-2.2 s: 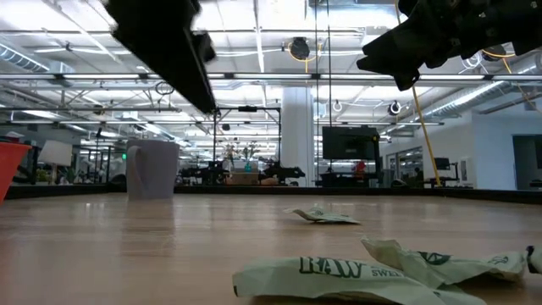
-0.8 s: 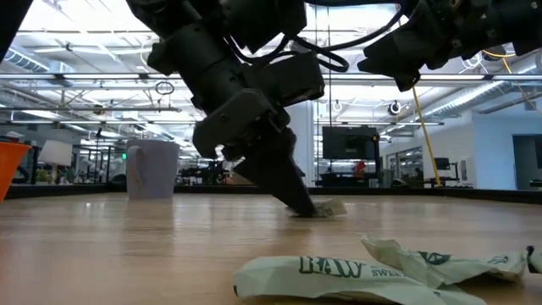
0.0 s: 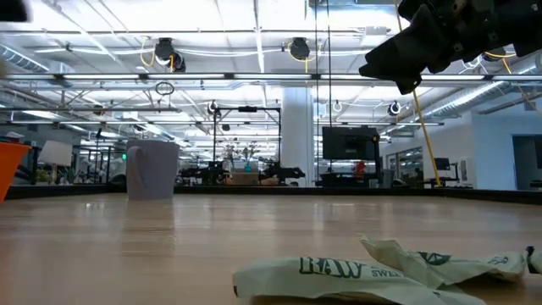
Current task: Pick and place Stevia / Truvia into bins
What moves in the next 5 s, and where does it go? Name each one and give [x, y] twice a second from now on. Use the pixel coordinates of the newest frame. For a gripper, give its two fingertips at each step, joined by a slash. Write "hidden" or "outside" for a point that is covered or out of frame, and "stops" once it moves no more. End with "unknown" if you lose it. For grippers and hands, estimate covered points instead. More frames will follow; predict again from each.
green sweetener packet: hidden hidden hidden hidden hidden hidden hidden hidden [328, 97] [304, 87] [294, 76]
robot's left gripper: outside outside outside [116, 98]/[113, 95] [161, 104]/[160, 103] [180, 113]/[180, 114] [183, 115]/[184, 116] [183, 115]/[184, 116] [197, 110]/[199, 110] [250, 78]/[255, 72] [277, 88]/[284, 82]
robot's right gripper: [365, 59]/[360, 70] [365, 59]/[360, 70] [363, 60]/[359, 71] [374, 59]/[366, 72] [449, 20]/[418, 42] outside/[487, 151] outside outside [346, 127]/[346, 127] [283, 69]/[283, 69] [278, 63]/[278, 62]

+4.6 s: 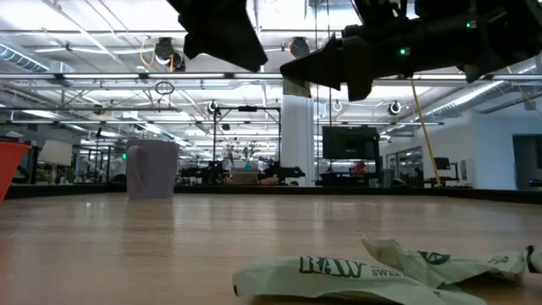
green sweetener packet: [537, 259] [537, 259] [537, 259] [537, 259] [537, 259] [537, 259] [537, 259] [537, 259] [523, 254] [505, 247] [406, 174]
crumpled green sweetener packet: [442, 263] [442, 263] [442, 263] [442, 263] [442, 263] [442, 263] [442, 263] [442, 263] [455, 246] [471, 224] [456, 235]
robot's left gripper: [258, 71]/[264, 65] [283, 90]/[290, 84] [293, 92]/[296, 90] [289, 96]/[290, 96] [117, 107]/[117, 106] outside outside [62, 93]/[60, 92] [105, 103]/[104, 103] [102, 105]/[101, 105] [108, 104]/[106, 103]
robot's right gripper: [281, 70]/[282, 70] [278, 59]/[278, 59] [277, 59]/[278, 58] [275, 54]/[276, 53] [274, 61]/[277, 58] [274, 64]/[276, 61] [274, 64]/[276, 61] [383, 25]/[343, 45] outside/[461, 141] outside outside

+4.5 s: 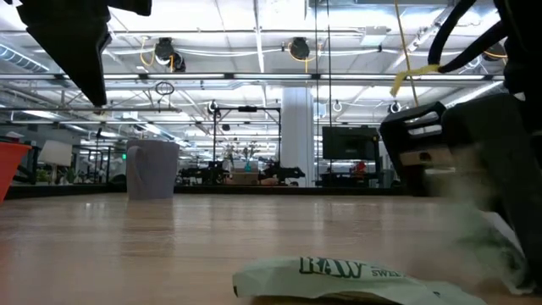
green sweetener packet: [505, 247] [406, 174] [307, 101] [208, 27] [76, 30] hidden hidden hidden hidden hidden hidden
crumpled green sweetener packet: [471, 224] [456, 235] [441, 247] [426, 258] stops
robot's left gripper: [102, 105]/[101, 105] [108, 104]/[106, 103] [111, 103]/[109, 103] [136, 90]/[135, 91] [154, 45]/[155, 45] [152, 46]/[153, 47] [149, 51]/[150, 51] [149, 51]/[150, 52] [163, 73]/[163, 72] [218, 50]/[216, 45] [269, 164]/[250, 141]
robot's right gripper: outside outside [431, 173]/[424, 172] [208, 26]/[206, 28] outside outside outside [145, 19]/[144, 33] [306, 68]/[304, 73] [366, 26]/[359, 38] [369, 8]/[362, 22]

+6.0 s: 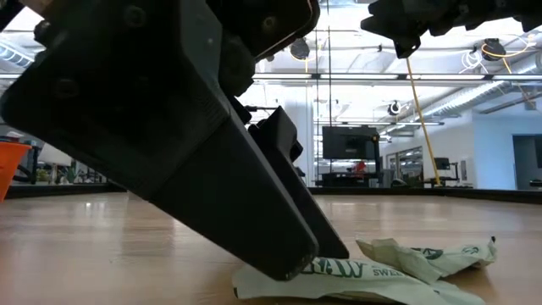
green packet with RAW lettering: [352, 283] [244, 167] [158, 75] hidden hidden hidden hidden hidden hidden hidden hidden
crumpled green sweetener packet: [426, 258] [414, 258] [405, 258] [405, 258] [405, 258] [405, 258] [405, 258] [416, 258] [429, 258] hidden hidden
robot's left gripper: [291, 300]/outside [275, 286]/[273, 287] [101, 67]/[101, 67] outside [15, 123]/[10, 121] [223, 17]/outside [338, 195]/[332, 186] [354, 223]/[339, 217] [370, 262]/[360, 266] [368, 252]/[367, 252] [132, 62]/[131, 62]
robot's right gripper: [369, 9]/[362, 22] [369, 9]/[362, 22] [370, 15]/[363, 29] outside/[375, 13] outside/[375, 13] outside/[375, 13] outside/[375, 14] outside/[375, 14] outside outside outside

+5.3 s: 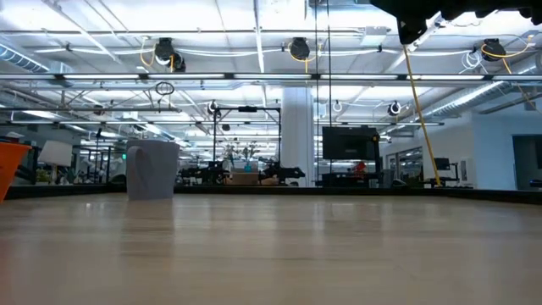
robot's left gripper: outside outside outside [101, 72]/[96, 78] [108, 9]/[109, 5] [92, 18]/[93, 12] [104, 38]/[100, 29] [94, 20]/[83, 9] [94, 12]/outside [106, 44]/[95, 33] [119, 59]/[110, 49]

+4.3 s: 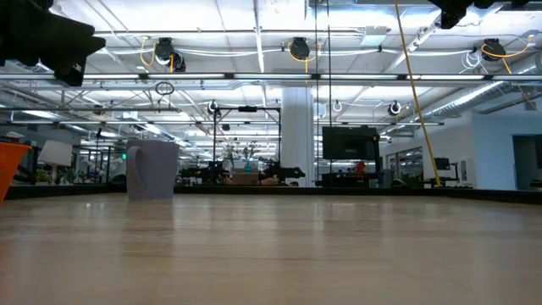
robot's left gripper: [102, 38]/[91, 27] [113, 52]/[103, 42] [122, 65]/[114, 58] [123, 73]/[115, 65] stops
robot's right gripper: outside outside outside [426, 12]/[417, 26] [415, 22]/[406, 34] [426, 30]/[417, 41] [423, 57]/[415, 65] [414, 84]/[409, 91] [411, 90]/[406, 97] [410, 100]/[406, 106] [410, 101]/[406, 105]

